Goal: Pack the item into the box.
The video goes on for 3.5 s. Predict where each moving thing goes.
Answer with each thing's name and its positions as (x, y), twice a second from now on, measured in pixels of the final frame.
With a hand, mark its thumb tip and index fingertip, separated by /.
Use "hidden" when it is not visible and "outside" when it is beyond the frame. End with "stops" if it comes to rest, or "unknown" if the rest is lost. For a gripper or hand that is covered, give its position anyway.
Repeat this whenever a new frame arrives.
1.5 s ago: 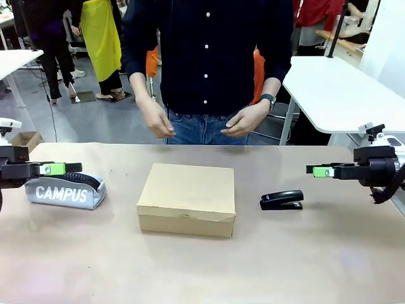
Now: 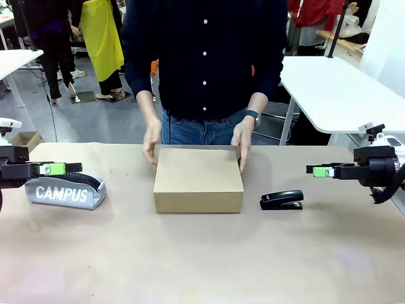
hand on the left: (152, 151)/(156, 165) (165, 143)/(165, 157) (172, 145)/(168, 157) (177, 149)/(167, 159) (171, 147)/(160, 152) (157, 144)/(151, 148) (151, 144)/(146, 149) (146, 144)/(142, 149)
hand on the right: (234, 144)/(241, 172) (232, 146)/(233, 167) (229, 149)/(230, 166) (228, 152)/(233, 165) (229, 149)/(237, 157) (231, 144)/(237, 149) stops

